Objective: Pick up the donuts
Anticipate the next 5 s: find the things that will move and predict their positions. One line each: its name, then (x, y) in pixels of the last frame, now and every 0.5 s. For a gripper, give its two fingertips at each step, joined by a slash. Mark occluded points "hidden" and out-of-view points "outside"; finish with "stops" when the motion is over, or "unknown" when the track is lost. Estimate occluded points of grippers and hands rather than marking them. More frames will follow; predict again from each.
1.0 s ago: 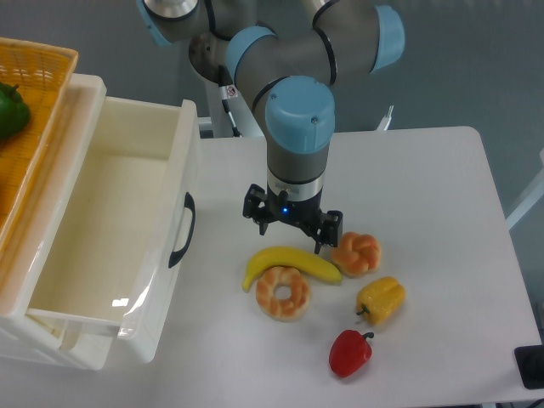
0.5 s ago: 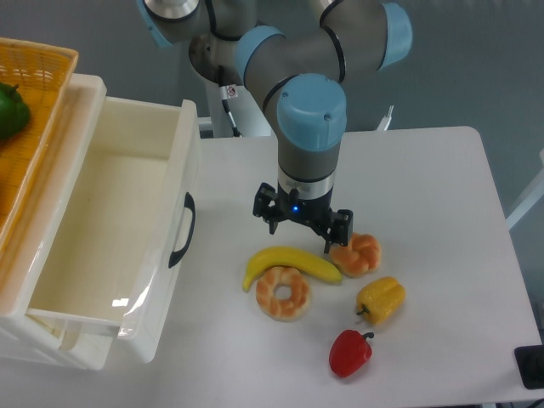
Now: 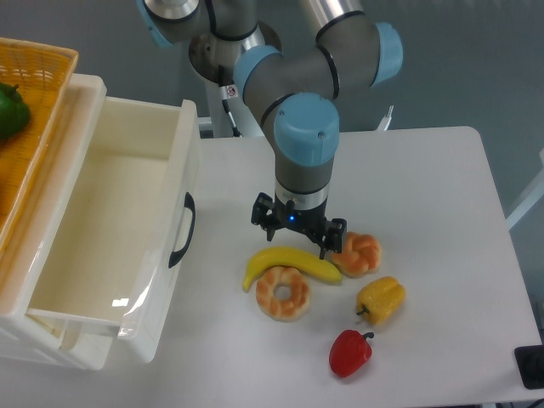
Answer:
gripper: (321, 254)/(273, 237) (315, 267)/(267, 252) (310, 293)/(264, 277) (322, 305)/(277, 290) (330, 310)/(286, 295) (327, 308)/(284, 293) (323, 305)/(281, 290) (321, 305)/(279, 291) (317, 305)/(283, 293) (303, 302)/(295, 299) (305, 304)/(300, 302)

